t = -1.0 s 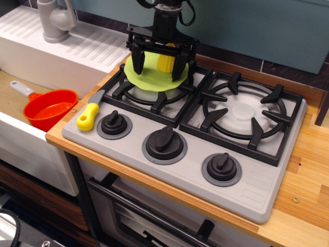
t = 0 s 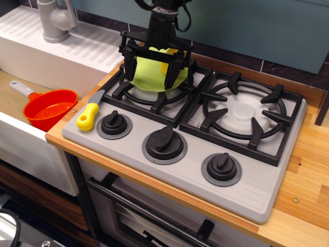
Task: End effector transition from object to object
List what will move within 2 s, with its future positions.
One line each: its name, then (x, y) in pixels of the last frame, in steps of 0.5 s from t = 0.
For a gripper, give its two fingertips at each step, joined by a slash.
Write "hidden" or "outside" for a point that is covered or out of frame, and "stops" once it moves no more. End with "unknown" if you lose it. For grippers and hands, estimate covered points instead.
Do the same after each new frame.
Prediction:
black robot gripper: (130, 81)/(168, 89) (128, 83)/(166, 92) (126, 85)/(165, 94) (92, 95)/(131, 106) (69, 102)/(109, 113)

